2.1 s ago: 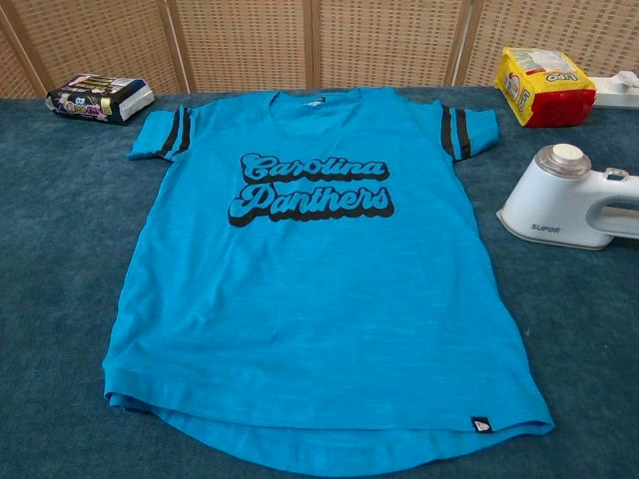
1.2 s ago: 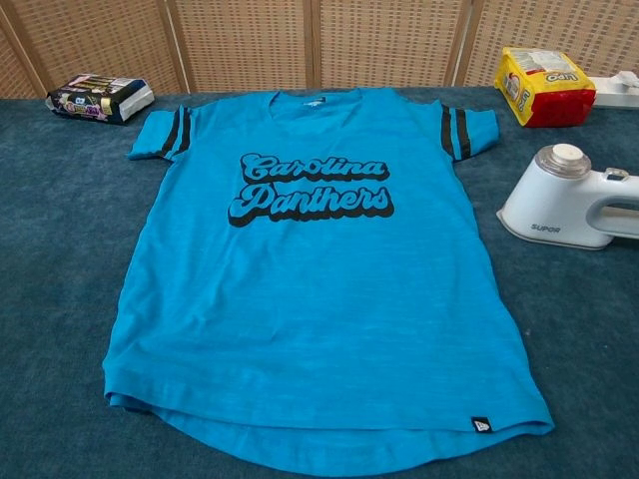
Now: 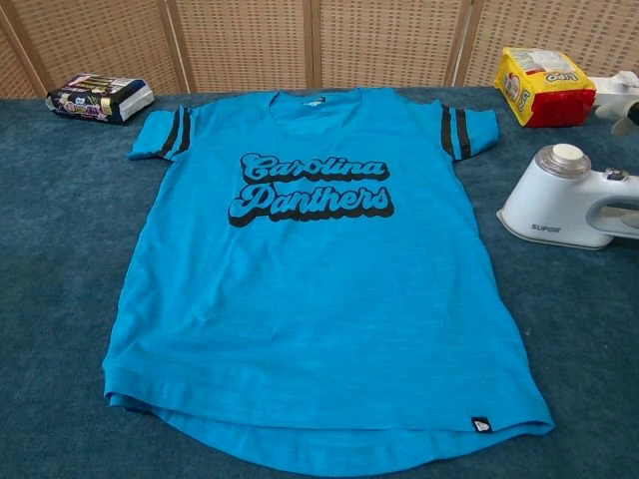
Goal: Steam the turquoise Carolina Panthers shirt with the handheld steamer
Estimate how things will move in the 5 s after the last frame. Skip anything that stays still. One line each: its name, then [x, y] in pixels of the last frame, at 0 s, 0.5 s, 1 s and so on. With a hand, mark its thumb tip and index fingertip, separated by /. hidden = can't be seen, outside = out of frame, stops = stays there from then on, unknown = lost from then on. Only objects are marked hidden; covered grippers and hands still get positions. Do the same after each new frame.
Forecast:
white handheld steamer: [585, 203] [585, 203] [590, 199] [592, 199] [589, 197] [571, 192] [570, 191] [571, 188] [574, 185] [576, 184] [567, 182]
left robot hand: outside outside outside outside outside outside outside [39, 386]/[105, 265] [114, 416]/[182, 311] [129, 389]/[167, 331] [128, 352]/[151, 325]
right robot hand: [621, 219]/[596, 113] [617, 212]/[588, 119] [622, 206]/[597, 137] [627, 206]/[606, 159] [620, 202]/[615, 170] [594, 198]/[600, 163] [593, 198]/[603, 161] [594, 195]/[607, 158] [600, 194]/[612, 155] [601, 193]/[614, 154] [590, 191]/[604, 151]

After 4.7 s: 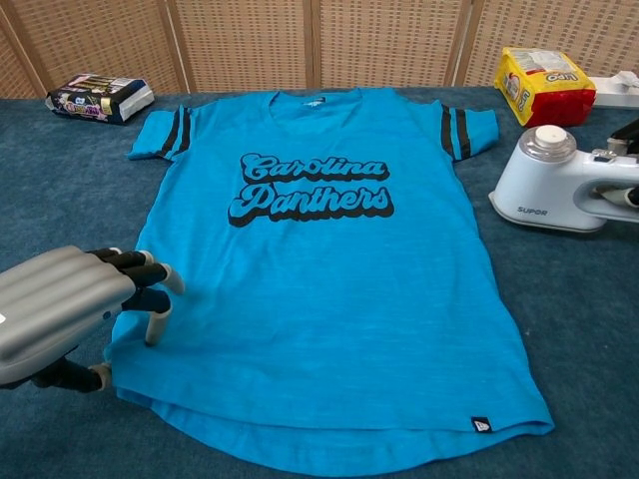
white handheld steamer: [575, 185] [561, 180] [518, 202] [474, 231] [416, 238] [373, 257] [404, 233] [425, 209] [405, 196] [393, 198] [402, 219]
left robot hand: [128, 373]/[151, 342] [128, 337]/[151, 313] [127, 322]/[149, 298] [125, 308]/[147, 284] [126, 308]/[149, 283] [122, 311]/[145, 285] [119, 317]/[142, 292] [117, 322]/[140, 298] [116, 323]/[139, 300] [118, 326]/[141, 302] [120, 328]/[143, 304]
right robot hand: [600, 194]/[614, 155] [584, 189]/[598, 149] [539, 211]/[548, 170] [492, 239]/[495, 197] [435, 254]/[430, 214] [392, 276]/[390, 236] [422, 249]/[419, 209] [442, 222]/[438, 183] [420, 207]/[415, 169] [409, 211]/[404, 172] [420, 234]/[414, 194]

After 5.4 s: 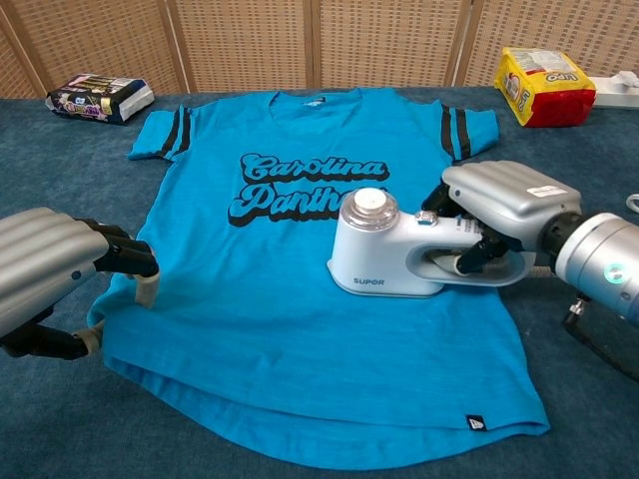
white handheld steamer: [415, 246] [402, 234] [399, 208] [404, 192] [401, 204] [406, 236] [402, 255] [365, 264] [386, 244] [412, 222] [402, 225]
left robot hand: [121, 330]/[144, 306] [121, 331]/[144, 307] [124, 331]/[147, 306] [126, 332]/[149, 307] [126, 332]/[149, 308] [124, 334]/[147, 310] [123, 338]/[146, 313] [122, 340]/[145, 316] [124, 342]/[146, 317] stops
right robot hand: [435, 259]/[427, 218] [420, 247]/[415, 206] [419, 219]/[411, 180] [422, 203]/[415, 166] [419, 215]/[414, 177] [426, 246]/[419, 205] [423, 264]/[413, 223] [386, 272]/[376, 233] [407, 253]/[397, 215] [431, 233]/[422, 195] [421, 237]/[413, 199]

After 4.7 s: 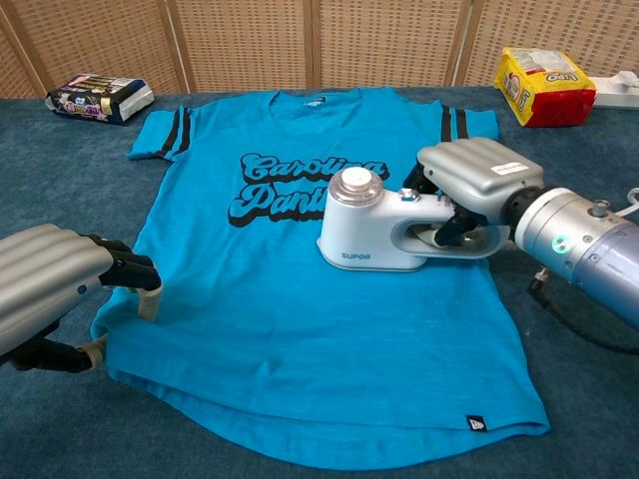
white handheld steamer: [399, 223] [404, 227] [463, 204] [534, 160] [594, 155] [602, 181] [604, 188] [612, 193] [615, 198] stops
left robot hand: [124, 344]/[146, 319] [126, 345]/[148, 320] [127, 348]/[149, 324] [122, 347]/[144, 322] [121, 348]/[144, 323] [121, 351]/[144, 327] [124, 356]/[147, 331] [125, 356]/[147, 331] [117, 362]/[138, 338] [73, 409]/[143, 326] [22, 380]/[66, 262]
right robot hand: [417, 235]/[409, 196] [424, 239]/[416, 201] [480, 204]/[477, 164] [554, 157]/[557, 112] [618, 153]/[627, 110] [619, 184]/[631, 144] [623, 194]/[618, 152] [635, 201]/[617, 125] outside outside outside

